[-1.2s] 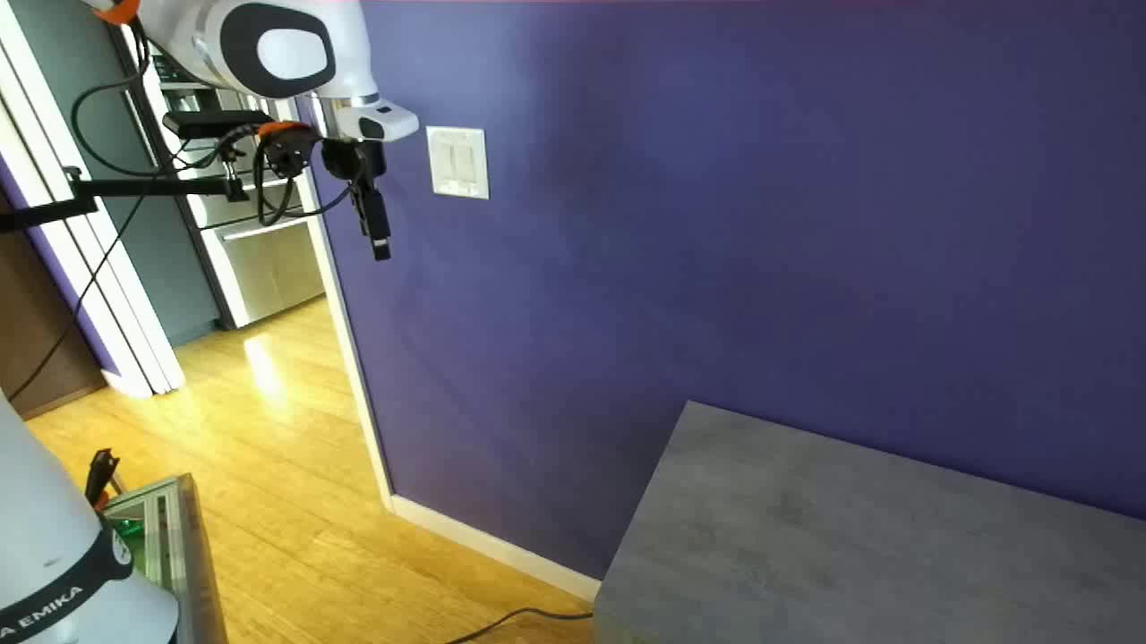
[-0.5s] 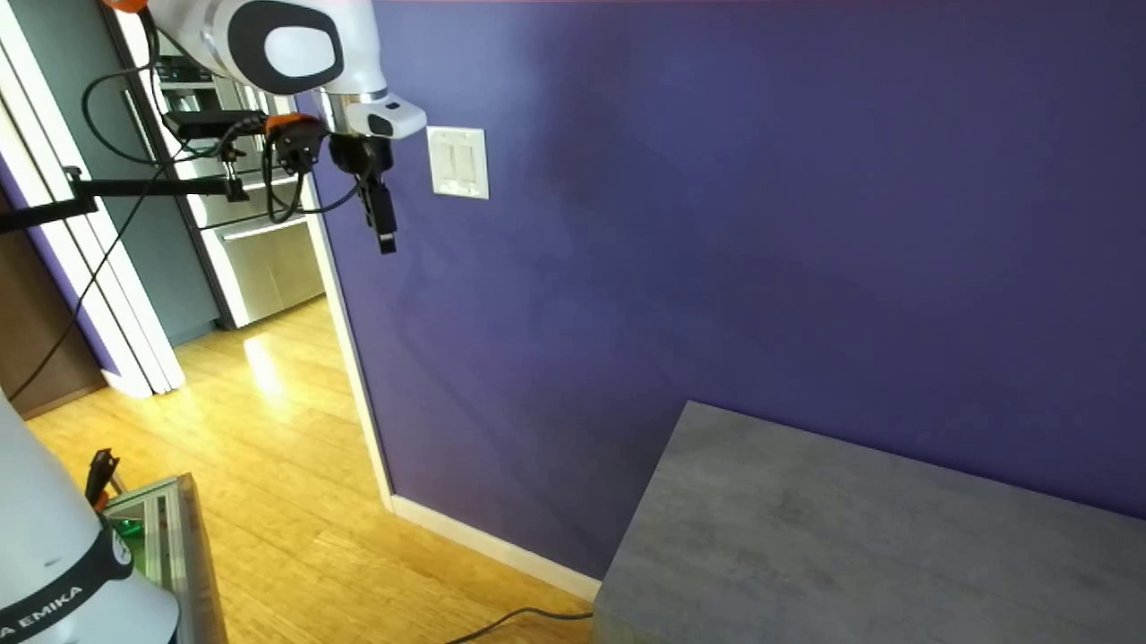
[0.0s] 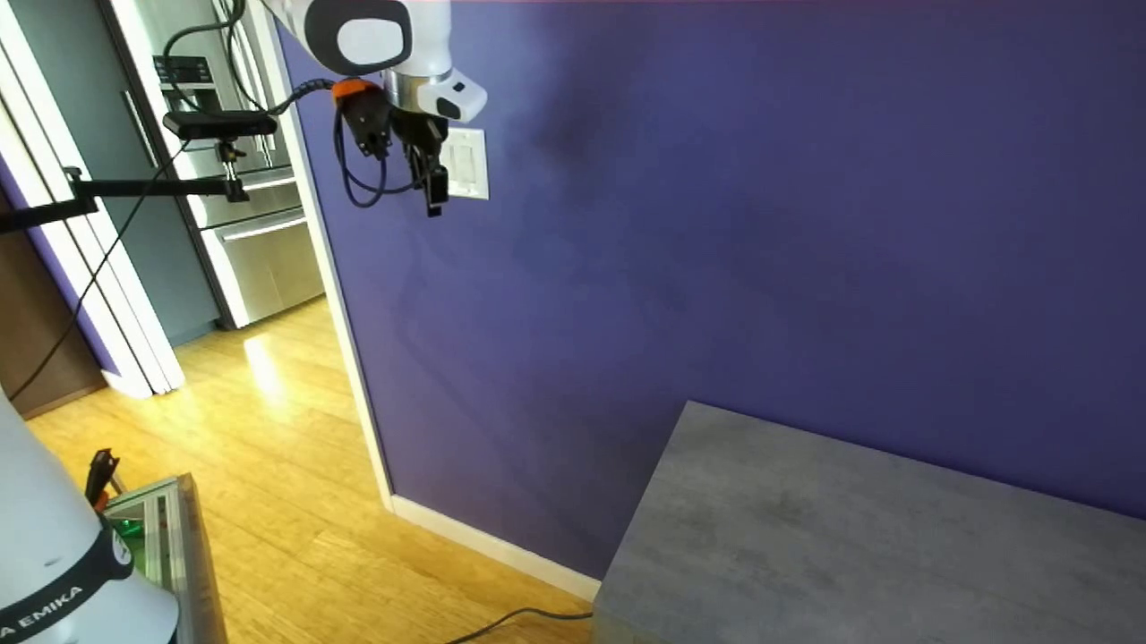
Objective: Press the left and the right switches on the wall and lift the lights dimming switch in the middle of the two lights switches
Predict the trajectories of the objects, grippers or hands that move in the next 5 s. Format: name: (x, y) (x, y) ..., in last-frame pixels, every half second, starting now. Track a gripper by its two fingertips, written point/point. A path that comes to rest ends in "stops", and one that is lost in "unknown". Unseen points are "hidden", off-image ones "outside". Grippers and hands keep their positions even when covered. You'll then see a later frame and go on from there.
gripper: (436, 215)/(423, 189) (449, 177)/(444, 167) (455, 162)/(455, 162) (461, 160)/(461, 159) (453, 163)/(453, 163) (418, 159)/(417, 159) (421, 154)/(421, 154) (437, 155)/(437, 155) (442, 156)/(442, 155) (439, 167)/(439, 167) (444, 172)/(443, 171)

